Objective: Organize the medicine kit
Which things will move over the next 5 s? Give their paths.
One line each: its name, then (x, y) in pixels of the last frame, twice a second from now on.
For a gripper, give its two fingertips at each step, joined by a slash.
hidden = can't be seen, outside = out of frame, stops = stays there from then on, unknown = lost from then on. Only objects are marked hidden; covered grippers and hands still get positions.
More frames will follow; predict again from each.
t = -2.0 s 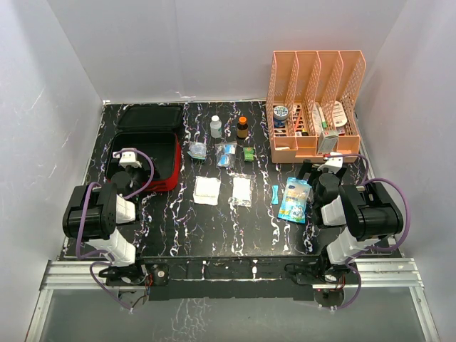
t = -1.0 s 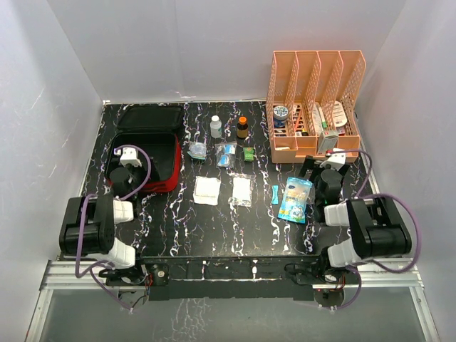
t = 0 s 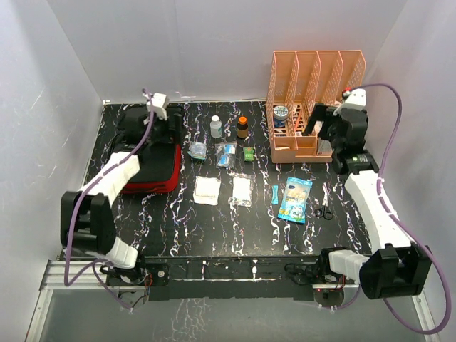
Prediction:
white plastic bottle: (216, 127) (216, 127) (216, 127) (216, 127) (215, 127) (214, 126) (208, 126) (192, 135) (176, 145) (163, 154) (167, 157)
robot's left gripper: (166, 125)/(187, 130) (194, 126)/(215, 131) (199, 126)/(219, 130) (205, 130)/(224, 134) (209, 122)/(225, 125) (214, 124)/(222, 126) (208, 121)/(217, 123) (161, 139)/(171, 141) (156, 155)/(166, 155) (163, 158)/(171, 157) (167, 163)/(175, 162)
robot's right gripper: (309, 118)/(338, 122) (268, 118)/(295, 117) (252, 132)/(278, 131) (253, 145)/(279, 145) (253, 146)/(278, 146) (252, 147)/(277, 147) (251, 143)/(276, 143) stops

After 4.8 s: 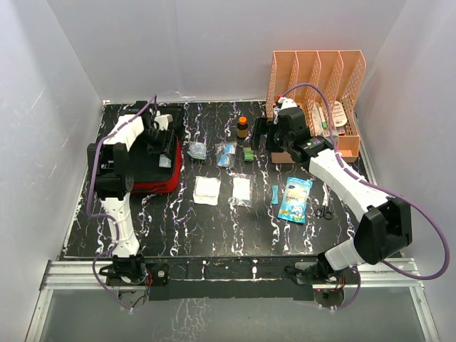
robot's left gripper: (166, 161)/(175, 160) (163, 163)/(177, 162) (152, 134)/(170, 136) (212, 128)/(229, 136) (222, 124)/(241, 130) (231, 122)/(249, 130) (238, 124)/(256, 132) (242, 119)/(253, 123) (239, 123)/(252, 129) (241, 128)/(248, 131) (239, 130)/(247, 133)
robot's right gripper: (250, 142)/(275, 143) (250, 143)/(275, 143) (251, 143)/(276, 143) (259, 125)/(284, 128) (263, 127)/(289, 130) (263, 131)/(289, 134) (262, 132)/(288, 135) (261, 134)/(286, 137) (260, 134)/(286, 137) stops

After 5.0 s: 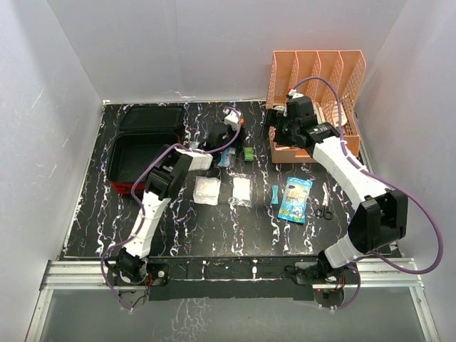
brown bottle with orange cap: (240, 129) (229, 111) hidden hidden (158, 156) (158, 156) (159, 158) (160, 159) hidden hidden hidden
robot's left gripper: (238, 131)/(246, 134) (227, 117)/(235, 121) (171, 137)/(180, 140) (151, 155)/(159, 158) (154, 163)/(161, 165) (155, 163)/(162, 165) (152, 164)/(165, 167) (148, 137)/(164, 141) (226, 125)/(242, 133) (230, 132)/(247, 133) (240, 153)/(255, 153)
robot's right gripper: (260, 137)/(285, 141) (260, 134)/(284, 138) (261, 145)/(285, 149) (261, 143)/(285, 146) (263, 140)/(288, 144) (264, 140)/(289, 144) (264, 140)/(289, 144) (264, 140)/(289, 144) (266, 140)/(291, 144) (282, 140)/(309, 146) (289, 145)/(317, 152)

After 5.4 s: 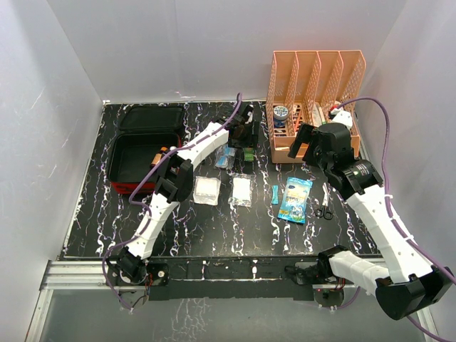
small green box: (249, 154) (247, 155) (245, 155) (243, 152) (225, 134) (174, 122) (149, 135) (149, 146) (149, 156) (150, 161) (150, 161)
robot's left gripper: (242, 148)/(257, 149) (242, 154)/(252, 154) (243, 154)/(249, 155) (242, 153)/(248, 154) (224, 131)/(230, 132) (172, 120)/(178, 120) (146, 134)/(152, 134) (145, 150)/(151, 151) (145, 159)/(151, 159) (142, 156)/(152, 157) (181, 99)/(195, 102)
robot's right gripper: (292, 146)/(320, 154) (293, 146)/(321, 155) (295, 146)/(323, 155) (292, 146)/(320, 154) (287, 149)/(315, 156) (272, 146)/(298, 152) (266, 146)/(291, 152) (267, 146)/(291, 152) stops

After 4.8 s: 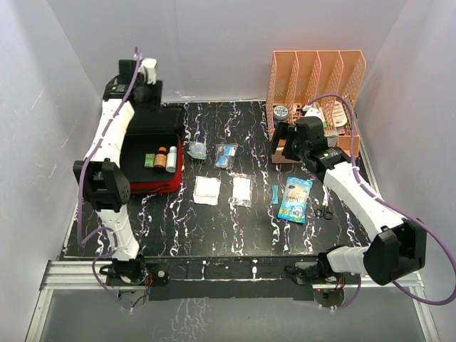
small clear packet with teal edge: (197, 150) (197, 150) (197, 150) (197, 150) (194, 152) (186, 136) (156, 108) (147, 131) (137, 154) (129, 174) (129, 174)
robot's left gripper: (148, 107)/(161, 108) (197, 127)/(212, 129) (192, 142)/(208, 143) (190, 147)/(206, 148) (190, 151)/(203, 152) (194, 140)/(197, 140) (143, 101)/(148, 102) (128, 143)/(134, 143) (128, 150)/(138, 152) (168, 121)/(184, 125) (209, 149)/(229, 153)
robot's right gripper: (269, 145)/(294, 151) (274, 144)/(299, 150) (276, 145)/(302, 152) (278, 148)/(304, 155) (279, 148)/(305, 155) (279, 148)/(305, 155) (275, 150)/(301, 157) (267, 149)/(292, 154) (267, 148)/(292, 153) (267, 148)/(292, 153) (276, 145)/(302, 152)

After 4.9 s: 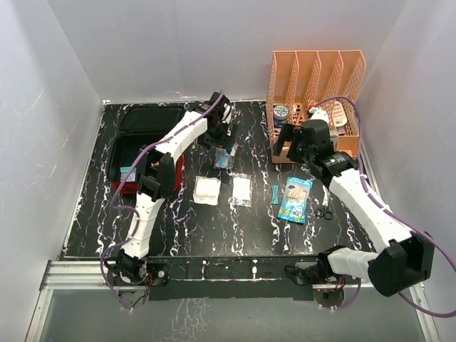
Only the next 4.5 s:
clear bag of blue sachets: (226, 156) (226, 156) (221, 153) (176, 138) (121, 135) (132, 155) stops
robot's left gripper: (209, 148)/(229, 152) (211, 156)/(230, 160) (221, 159)/(223, 159) (175, 126)/(176, 126) (120, 147)/(122, 147) (130, 158)/(131, 158) (127, 157)/(129, 157) (120, 154)/(137, 154) (183, 139)/(202, 142) (196, 171)/(214, 173)
robot's right gripper: (275, 146)/(301, 152) (281, 148)/(308, 155) (283, 149)/(310, 156) (277, 149)/(303, 156) (271, 148)/(296, 154) (270, 147)/(295, 153) (272, 147)/(297, 153) (272, 148)/(298, 154) (272, 148)/(298, 154) (281, 148)/(307, 155)

